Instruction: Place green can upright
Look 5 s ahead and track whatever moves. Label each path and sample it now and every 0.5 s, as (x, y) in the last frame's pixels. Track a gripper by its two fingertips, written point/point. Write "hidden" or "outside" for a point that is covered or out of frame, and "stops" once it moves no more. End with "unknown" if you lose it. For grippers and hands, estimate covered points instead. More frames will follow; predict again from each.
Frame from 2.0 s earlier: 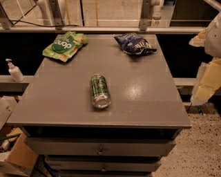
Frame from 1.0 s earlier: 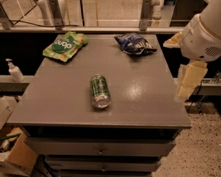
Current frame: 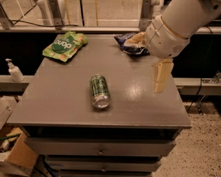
robot gripper: (124, 44)/(156, 93) (117, 44)/(154, 91) (110, 43)/(152, 90) (98, 42)/(148, 79) (92, 43)/(143, 67) (93, 43)/(144, 64) (95, 43)/(145, 60) (97, 54)/(147, 72) (100, 63)/(148, 83) (92, 65)/(141, 84) (82, 68)/(132, 84)

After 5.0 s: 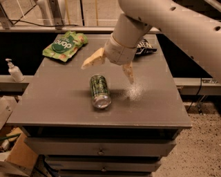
green can: (100, 91) (100, 91) (100, 91) (100, 91) (99, 91) (99, 88) (100, 80) (101, 81) (103, 85) (107, 82) (109, 71)
robot gripper: (82, 68)/(132, 84) (78, 75)/(129, 85) (75, 81)/(125, 87) (75, 86)/(120, 88) (82, 89)/(113, 89) (86, 88)/(109, 87) (87, 80)/(110, 80) (88, 80)/(111, 80) (90, 82)/(113, 82) (93, 77)/(112, 79) (96, 64)/(105, 68)

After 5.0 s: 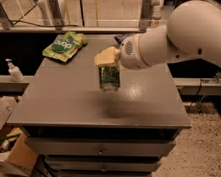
green can: (109, 71) (108, 67) (105, 65) (101, 66) (97, 65) (92, 65) (89, 65) (90, 67) (92, 69) (96, 70) (101, 72)
robot gripper: (96, 64)/(105, 68) (94, 58)/(102, 60) (91, 57)/(98, 58) (87, 59)/(94, 57) (84, 61)/(91, 56) (80, 62)/(88, 55) (77, 63)/(85, 55) (78, 65)/(86, 56) (81, 68)/(88, 58) (86, 68)/(93, 58) (92, 70)/(98, 59)

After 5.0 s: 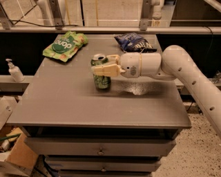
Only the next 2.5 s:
green can: (101, 72) (103, 74) (103, 75) stops
robot gripper: (92, 70)/(98, 59) (94, 73)/(100, 61) (98, 79)/(104, 60) (104, 84)/(109, 58) (117, 82)/(121, 54) (127, 80)/(131, 50)

